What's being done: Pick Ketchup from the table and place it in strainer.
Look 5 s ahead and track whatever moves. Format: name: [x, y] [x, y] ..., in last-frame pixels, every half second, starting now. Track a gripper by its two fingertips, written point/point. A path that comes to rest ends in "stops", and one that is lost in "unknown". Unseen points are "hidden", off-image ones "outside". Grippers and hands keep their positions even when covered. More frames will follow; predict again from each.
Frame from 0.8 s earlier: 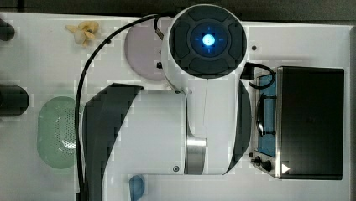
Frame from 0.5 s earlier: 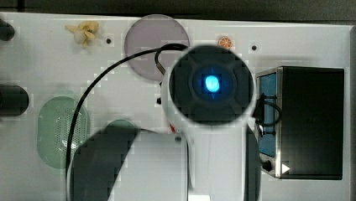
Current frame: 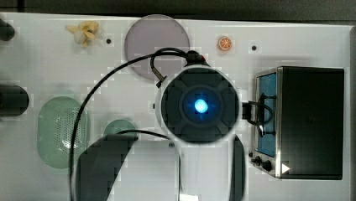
red ketchup bottle: hidden hidden hidden [175, 112] [175, 112] [176, 107] [170, 100] [164, 93] [118, 97] [85, 114] [62, 126]
gripper: [198, 123]/[173, 94] [196, 126]/[170, 113] [196, 122]/[169, 122] [194, 113]/[170, 115] [189, 125]/[167, 128] [184, 121]/[169, 124] [187, 120]/[171, 123] [185, 112]/[165, 116] [121, 113]/[98, 115] [66, 135]/[43, 137] [62, 145]/[42, 144]

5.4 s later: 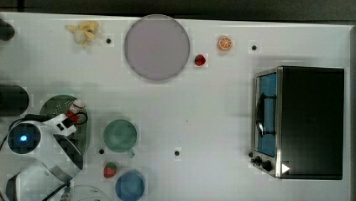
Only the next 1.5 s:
gripper: [71, 142]/[46, 140] [75, 133]/[47, 125] [92, 133]/[60, 114] [182, 119]/[158, 89]

